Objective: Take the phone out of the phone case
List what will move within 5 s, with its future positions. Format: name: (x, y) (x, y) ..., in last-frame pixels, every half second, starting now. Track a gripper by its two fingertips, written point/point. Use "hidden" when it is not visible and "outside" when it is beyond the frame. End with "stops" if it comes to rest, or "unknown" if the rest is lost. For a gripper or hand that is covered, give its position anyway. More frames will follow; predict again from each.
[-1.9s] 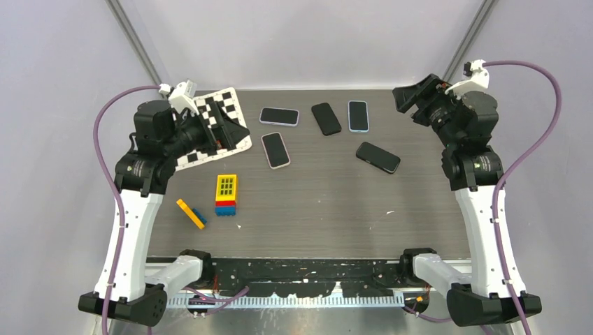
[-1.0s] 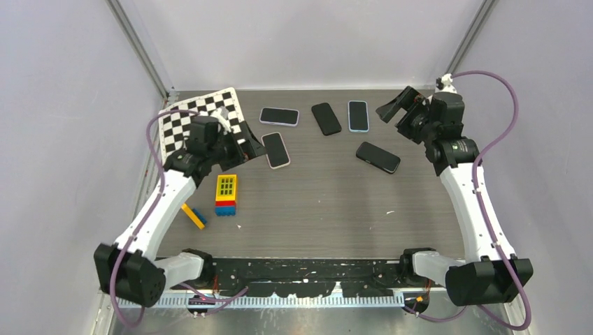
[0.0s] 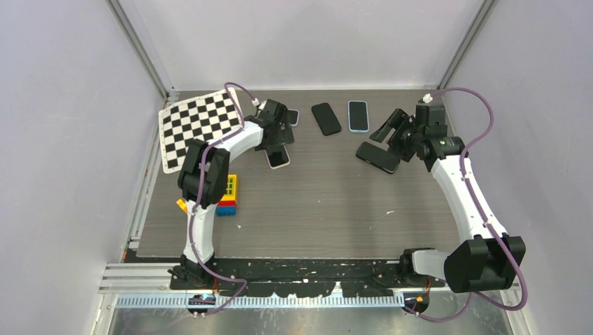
phone in pale pink case: (275, 150) (275, 150) (275, 151) (274, 156) (285, 177) (293, 176) (297, 161) (301, 144) (296, 112) (290, 111) (285, 109)
robot's left gripper: (265, 147)/(288, 141) (261, 146)/(284, 141) (262, 149)/(283, 144) (265, 155)/(283, 149) (278, 177)/(294, 166) (286, 175)/(301, 163) (280, 170)/(300, 157) (269, 142)/(285, 130) (276, 100)/(285, 90) (283, 96)/(285, 89) (283, 99)/(284, 92)
robot's right gripper: (372, 137)/(389, 150) (369, 141)/(389, 155) (365, 144)/(385, 159) (364, 146)/(381, 159) (318, 164)/(334, 171) (298, 179)/(305, 181) (295, 172)/(297, 173) (307, 148)/(309, 149) (297, 117)/(298, 118) (292, 117)/(292, 118) (288, 117)/(288, 118)

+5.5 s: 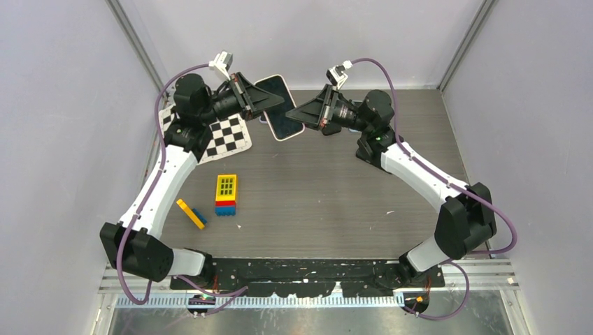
phone in pale pink case: (279, 107) (274, 102) (270, 97) (268, 101) (270, 112) (274, 119) (272, 119) (270, 124) stops
robot's left gripper: (283, 101)/(283, 99) (276, 94)/(277, 92) (270, 91)/(271, 89) (267, 93)/(268, 91) (270, 109)/(270, 106) (277, 120)/(277, 117) (270, 117)/(269, 114) (275, 120)/(275, 119) (275, 124)/(276, 123) (276, 125)/(276, 124) (275, 120)/(275, 119)
robot's right gripper: (286, 115)/(286, 116) (290, 114)/(291, 120) (282, 118)/(282, 122) (279, 121)/(279, 121) (280, 129)/(281, 130) (282, 151)/(282, 150) (288, 157)/(298, 151) (292, 156)/(296, 153) (289, 157)/(291, 156) (287, 157)/(289, 155) (287, 152)/(287, 152)

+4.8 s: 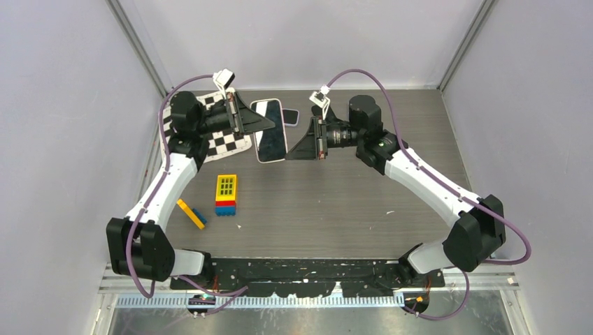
phone in pale pink case: (269, 130) (268, 120) (267, 110) (268, 111) (268, 118) (267, 121) (265, 119) (264, 113) (261, 110) (267, 117) (269, 126)
robot's left gripper: (275, 124)/(276, 123) (274, 115)/(274, 113) (271, 101)/(270, 99) (272, 100)/(271, 98) (272, 113)/(272, 111) (272, 115)/(272, 113) (270, 113)/(270, 110) (269, 105)/(269, 103) (265, 103)/(266, 100) (272, 109)/(272, 107) (274, 121)/(274, 120)
robot's right gripper: (286, 156)/(287, 156) (288, 145)/(288, 145) (292, 128)/(292, 128) (306, 156)/(306, 156) (290, 147)/(300, 142) (288, 144)/(289, 142) (288, 141)/(288, 141) (288, 134)/(288, 134) (289, 130)/(289, 130) (303, 155)/(304, 155) (290, 164)/(293, 154)

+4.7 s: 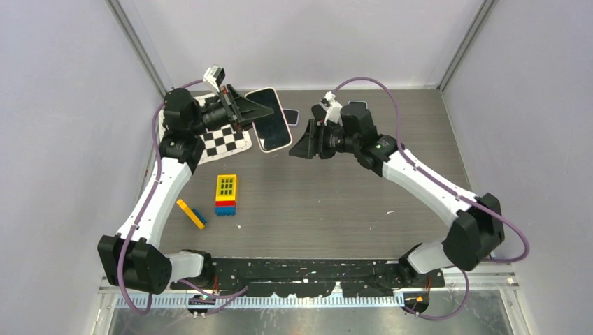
phone in pale pink case: (269, 119) (269, 130) (268, 132) (267, 133) (266, 132) (265, 131) stops
robot's left gripper: (272, 111)/(272, 109) (274, 123)/(274, 122) (274, 122)/(274, 121) (274, 125)/(274, 124) (275, 126)/(275, 124) (275, 124)/(275, 123) (274, 122)/(274, 120) (273, 118)/(274, 117) (272, 119)/(272, 118) (273, 118)/(273, 115) (282, 124)/(281, 121)
robot's right gripper: (290, 153)/(303, 152) (292, 167)/(292, 158) (284, 155)/(283, 151) (281, 160)/(281, 159) (280, 163)/(279, 159) (276, 165)/(276, 165) (275, 163)/(276, 158) (273, 160)/(273, 158) (272, 159)/(272, 158) (274, 156)/(275, 154) (285, 155)/(285, 155)

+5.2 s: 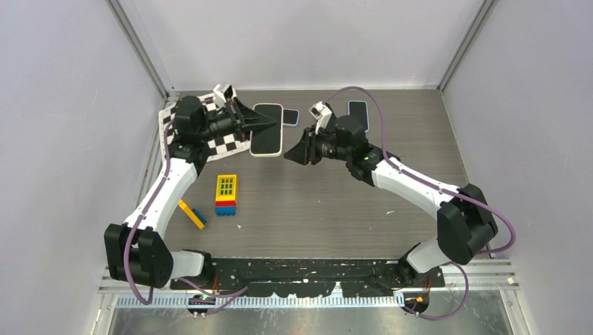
phone in pale pink case: (266, 130) (261, 130) (261, 130) (260, 130) (259, 129) (258, 128) (257, 129) (258, 129) (254, 123) (256, 116) (259, 113)
robot's left gripper: (275, 122)/(275, 120) (270, 121)/(270, 120) (269, 121)/(270, 120) (269, 122)/(270, 121) (267, 122)/(268, 121) (266, 119)/(266, 118) (267, 123)/(267, 121) (266, 123)/(266, 120) (262, 116)/(262, 113) (255, 104)/(255, 101) (268, 106)/(267, 103)
robot's right gripper: (285, 155)/(289, 153) (280, 145)/(282, 141) (272, 153)/(272, 152) (268, 155)/(269, 155) (268, 157)/(269, 156) (268, 157)/(268, 156) (267, 158)/(268, 156) (271, 155)/(273, 153) (270, 148)/(271, 148) (268, 138)/(269, 138) (290, 150)/(290, 151)

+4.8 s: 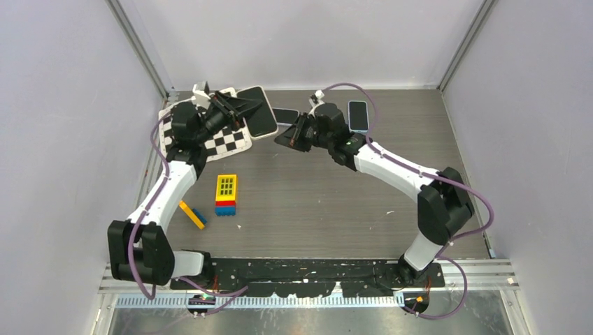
phone in pale pink case: (258, 112) (261, 116) (258, 116) (261, 119) (260, 119) (257, 117) (254, 117) (263, 111) (269, 111) (272, 120) (289, 115)
robot's left gripper: (261, 104)/(261, 100) (266, 106)/(266, 104) (260, 107)/(259, 104) (262, 109)/(260, 106) (260, 110)/(259, 107) (259, 108)/(257, 105) (257, 109)/(255, 106) (264, 100)/(263, 98) (275, 101)/(275, 98) (277, 122)/(280, 110) (277, 146)/(281, 136)
robot's right gripper: (278, 140)/(278, 140) (288, 144)/(294, 147) (281, 132)/(282, 131) (268, 129)/(269, 129) (269, 125)/(270, 125) (269, 126)/(271, 126) (268, 121)/(272, 126) (269, 114)/(273, 121) (271, 119)/(272, 121) (274, 131)/(275, 132) (290, 122)/(290, 123)

